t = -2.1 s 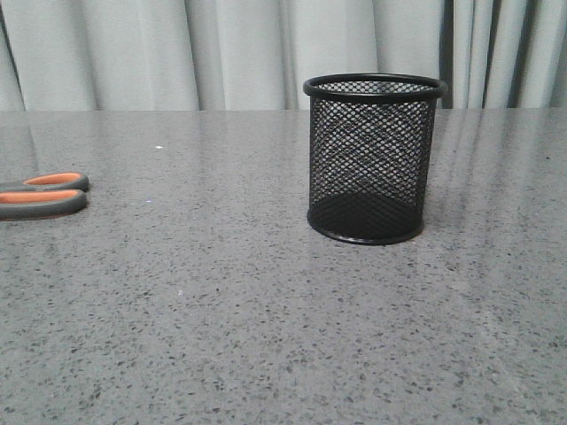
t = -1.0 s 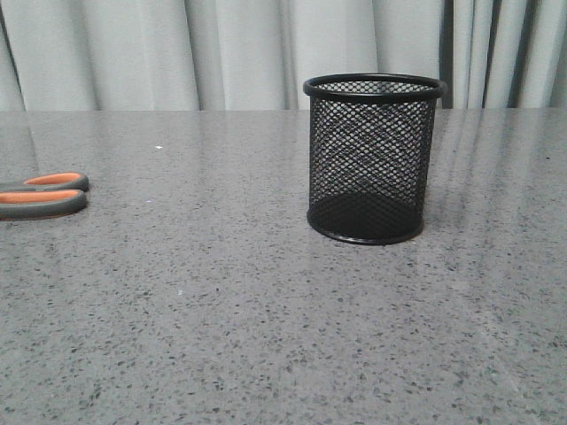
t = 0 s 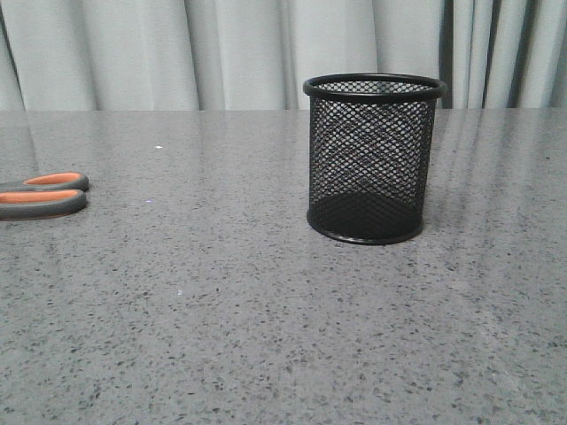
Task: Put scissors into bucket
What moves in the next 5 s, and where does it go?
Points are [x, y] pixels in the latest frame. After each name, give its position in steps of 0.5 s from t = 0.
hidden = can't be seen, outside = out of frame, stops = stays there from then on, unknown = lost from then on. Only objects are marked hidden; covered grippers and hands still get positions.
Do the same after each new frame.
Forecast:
grey and orange scissors: [41, 197] [41, 197] [41, 197] [41, 197] [41, 197] [41, 197] [41, 197] [41, 197] [41, 198] [44, 175] [58, 71]

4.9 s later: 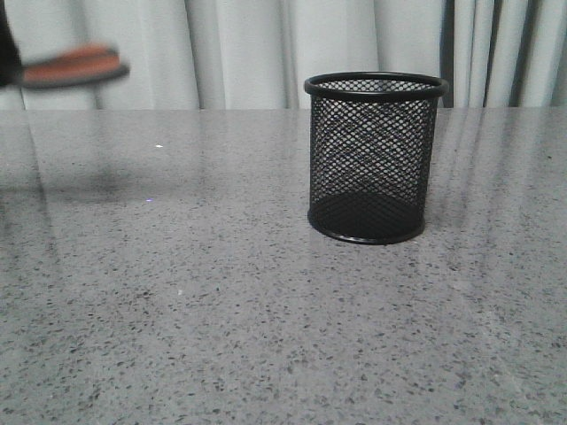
grey and orange scissors: [58, 71] hidden hidden hidden hidden hidden hidden [427, 35] [402, 40] [413, 57] [410, 66]

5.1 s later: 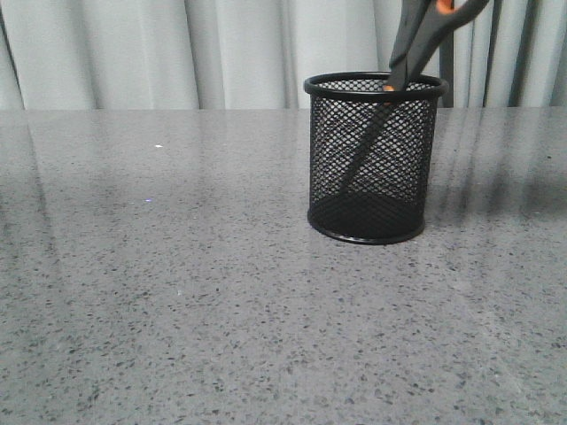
grey and orange scissors: [408, 67] [422, 75] stops

